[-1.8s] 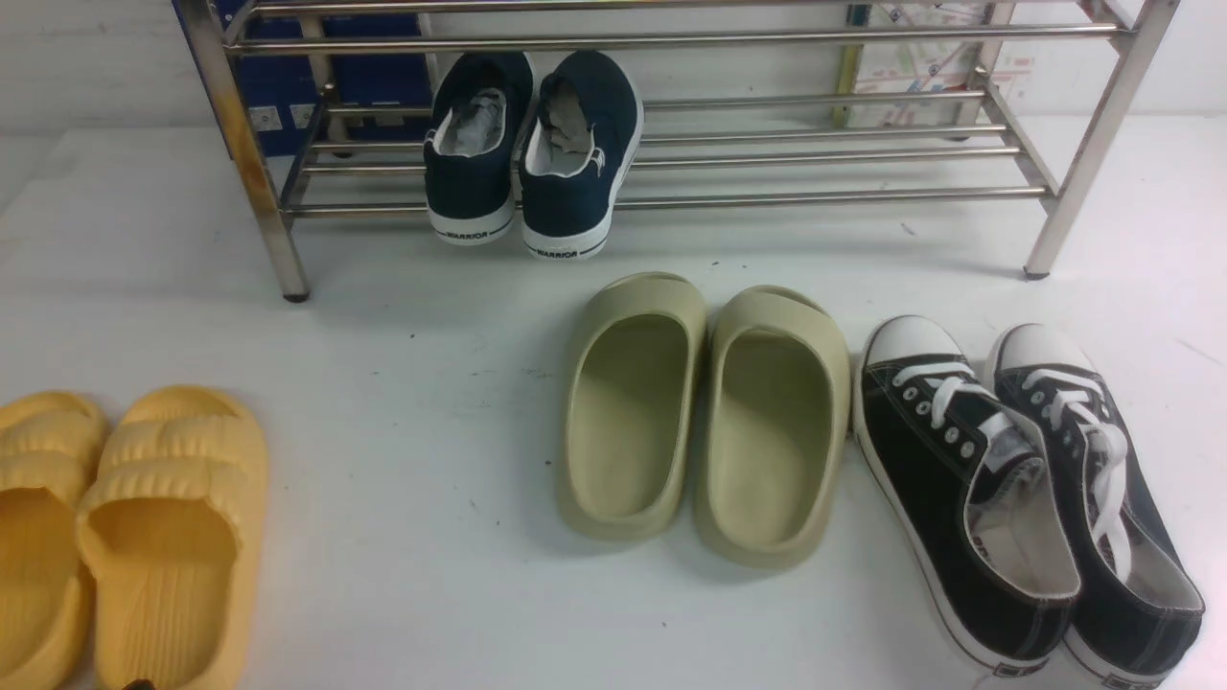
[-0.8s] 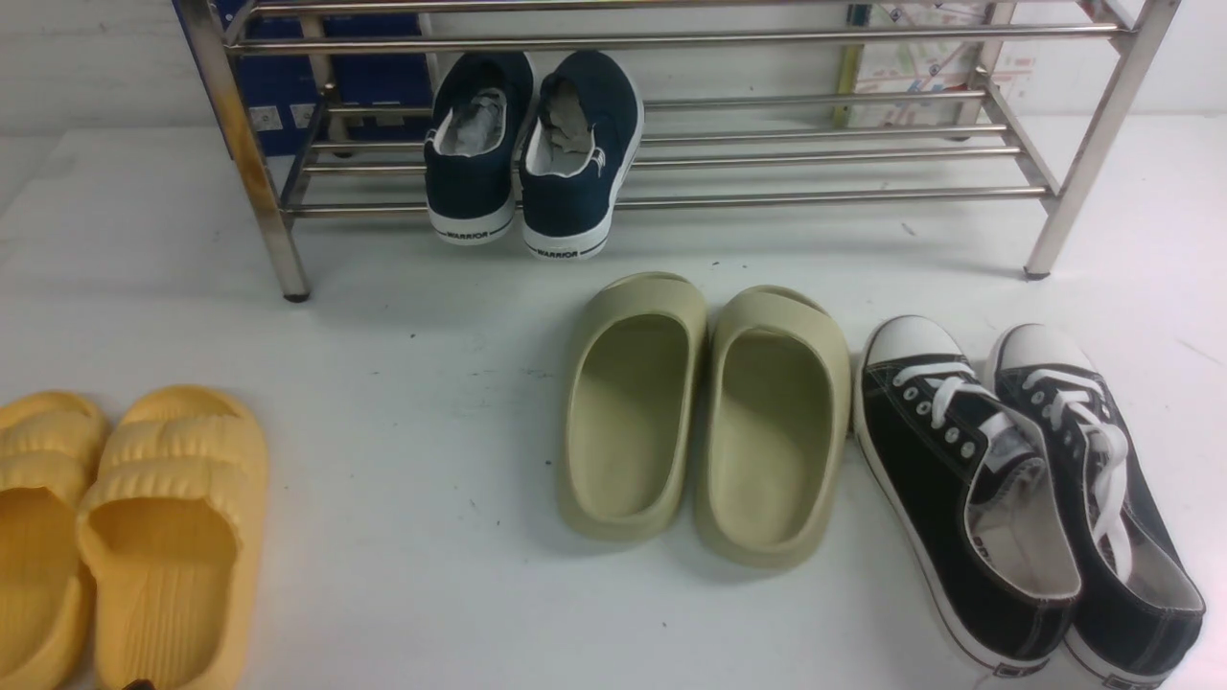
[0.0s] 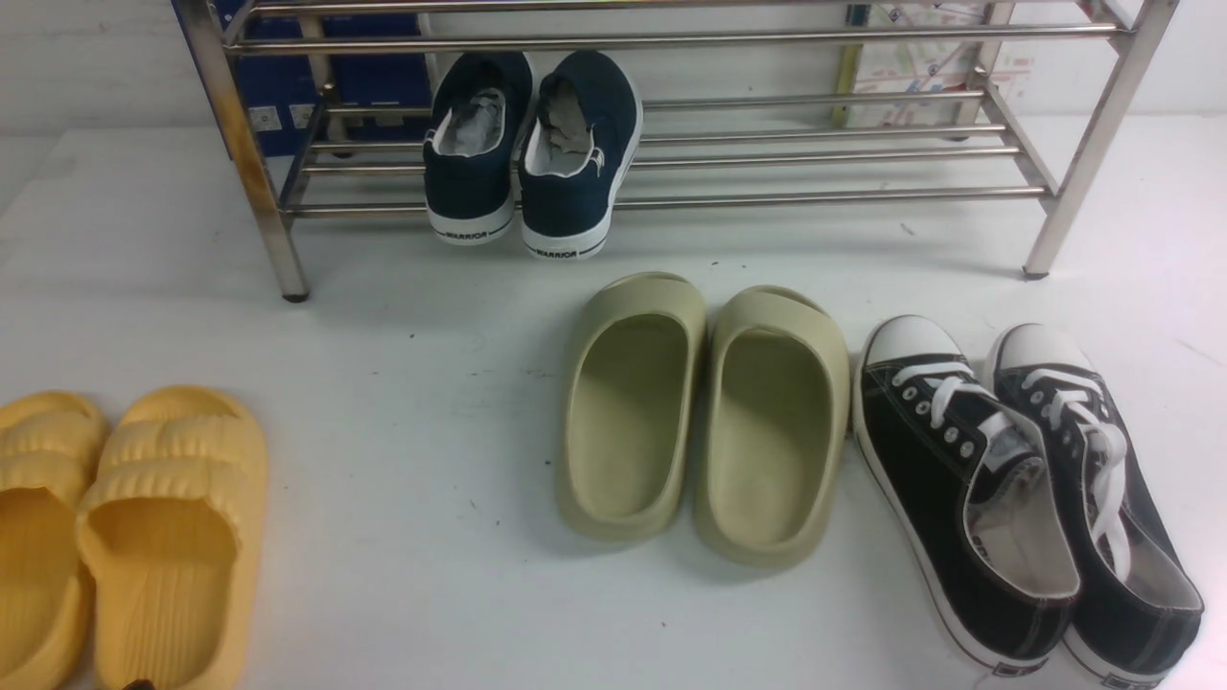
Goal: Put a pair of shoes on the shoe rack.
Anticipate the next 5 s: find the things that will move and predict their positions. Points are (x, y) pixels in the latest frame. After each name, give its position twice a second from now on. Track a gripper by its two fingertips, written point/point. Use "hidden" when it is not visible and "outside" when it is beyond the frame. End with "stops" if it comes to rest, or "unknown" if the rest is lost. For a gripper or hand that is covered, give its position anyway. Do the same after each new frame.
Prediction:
black lace-up sneaker: (964, 495) (964, 495) (964, 495) (964, 495) (993, 426) (866, 302) (797, 236) (807, 216) (796, 203) (791, 183) (786, 163)
robot's right gripper: outside outside (1027, 544)/(1079, 534) (934, 584)/(998, 567) (974, 537)/(977, 537) (821, 328)/(823, 328) (756, 287)/(758, 286) (771, 263)/(773, 263) (761, 256)/(763, 255) (750, 216)/(752, 216) (757, 206)/(760, 206)

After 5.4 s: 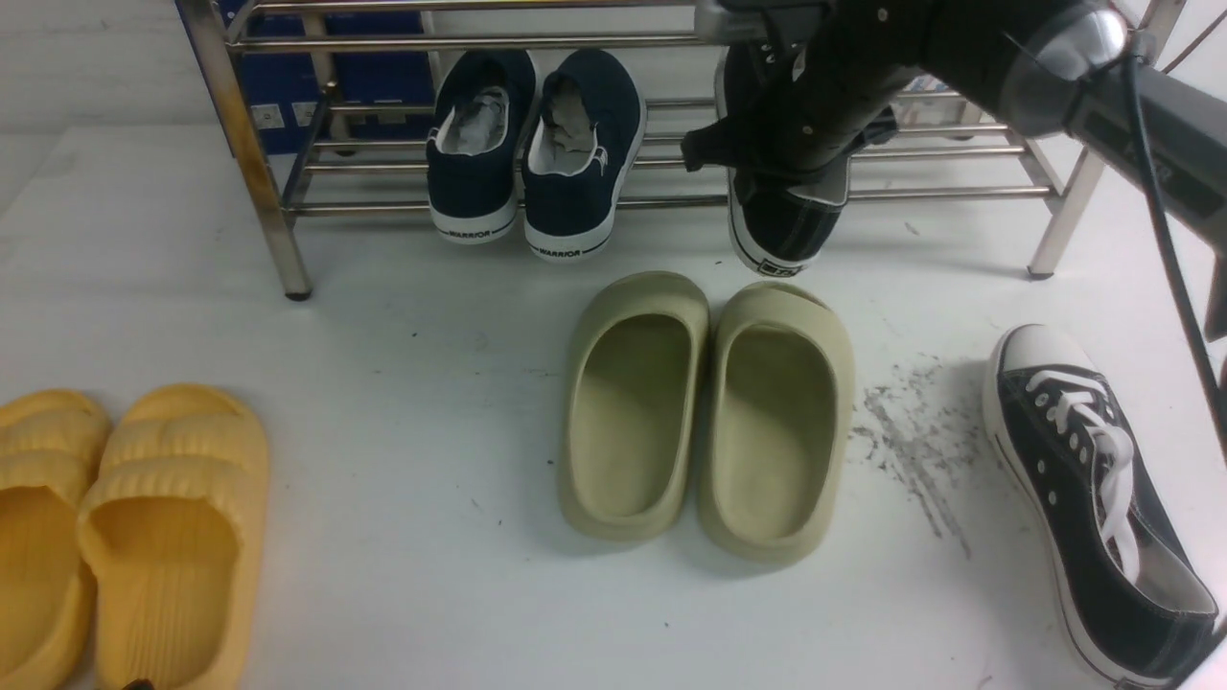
black lace-up sneaker: (782, 148) (764, 149) (749, 151) (744, 151) (740, 150) stops
black lace-up sneaker: (1097, 506) (1097, 506) (1097, 506) (1097, 506) (1097, 506) (1097, 506) (1097, 506) (1097, 506) (1097, 506) (1082, 486) (1064, 460)
robot's right gripper: (743, 187)/(745, 187) (723, 194)/(726, 193) (711, 168)/(740, 162) (740, 133)/(777, 128) (803, 229)/(803, 229) (774, 236)/(774, 236) (757, 221)/(757, 221) (766, 208)/(770, 207) (965, 255)/(1026, 240) (1084, 582)/(1152, 567) (1065, 618)/(1108, 606)

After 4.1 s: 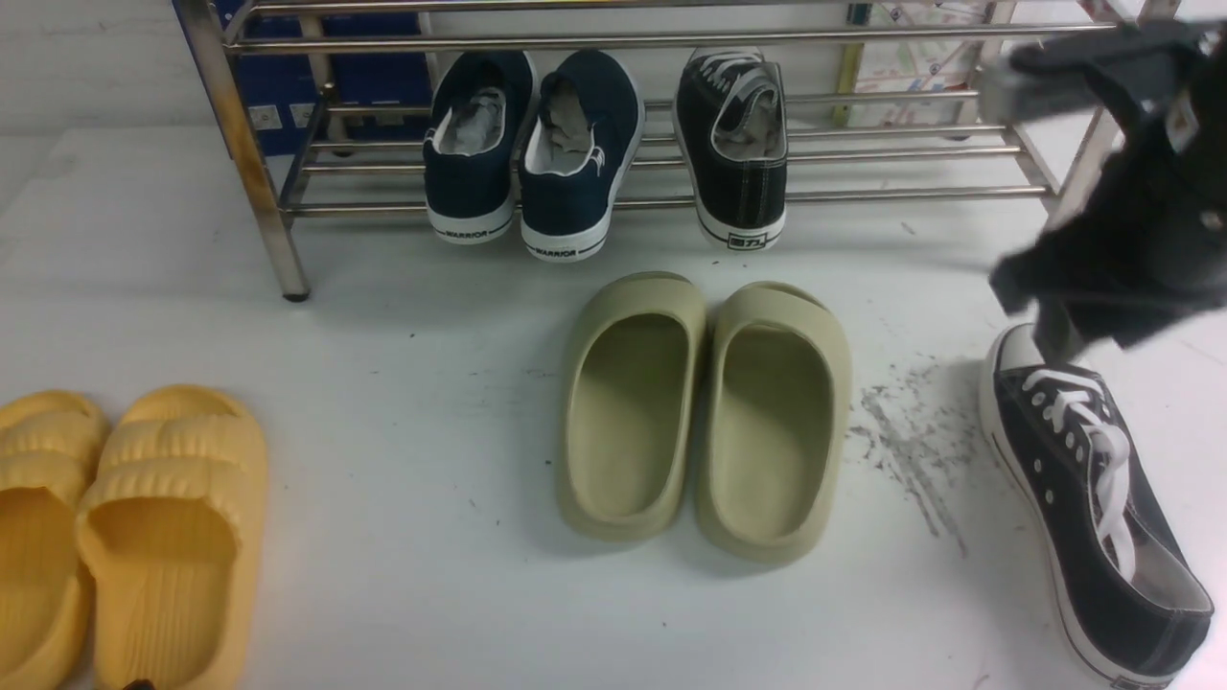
black lace-up sneaker: (1097, 506) (1079, 480) (1061, 455) (1043, 429) (982, 337) (920, 245) (859, 153) (855, 149) (851, 146) stops
robot's right gripper: (1036, 341)/(1104, 324) (1073, 594)/(1139, 579) (1069, 616)/(1095, 609) (1022, 520)/(1047, 512) (955, 355)/(979, 348) (880, 267)/(900, 262) (828, 222)/(847, 217) (824, 206)/(841, 202) (821, 208)/(839, 204) (828, 150)/(889, 142) (911, 261)/(911, 261)

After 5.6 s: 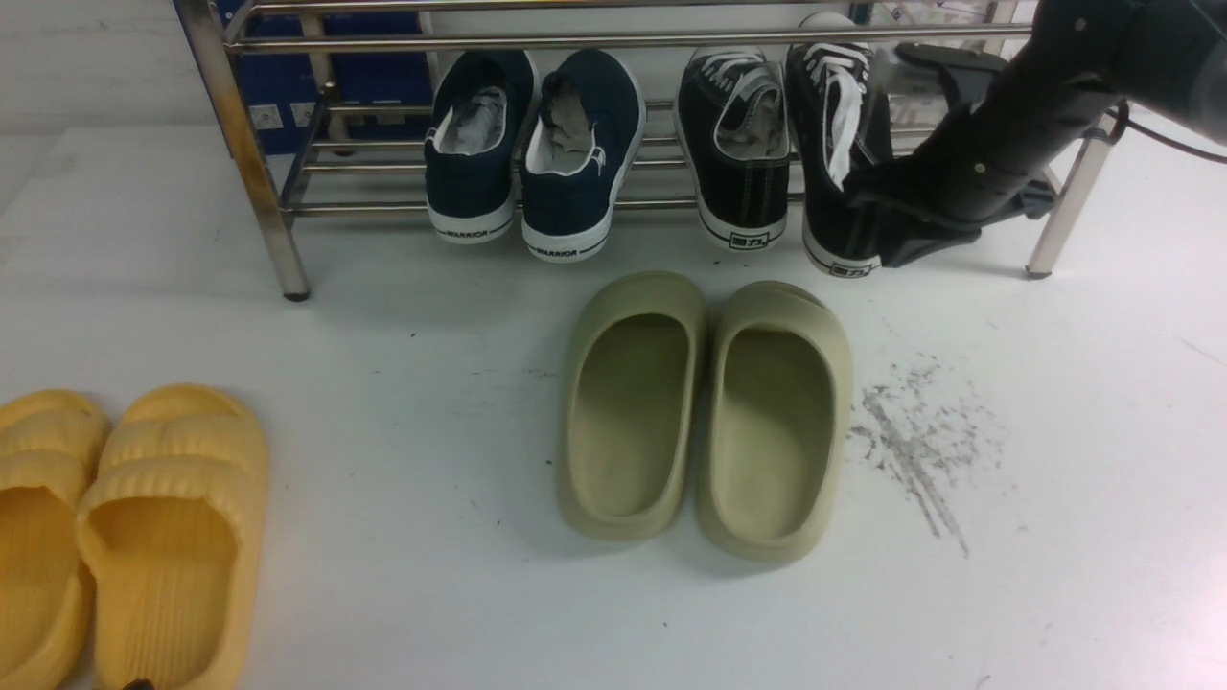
robot's right gripper: (883, 259)/(883, 259) (877, 235)/(877, 235) (903, 256)/(904, 256) (1016, 194)/(1017, 194) (1222, 316)/(1225, 315) outside outside outside outside outside outside

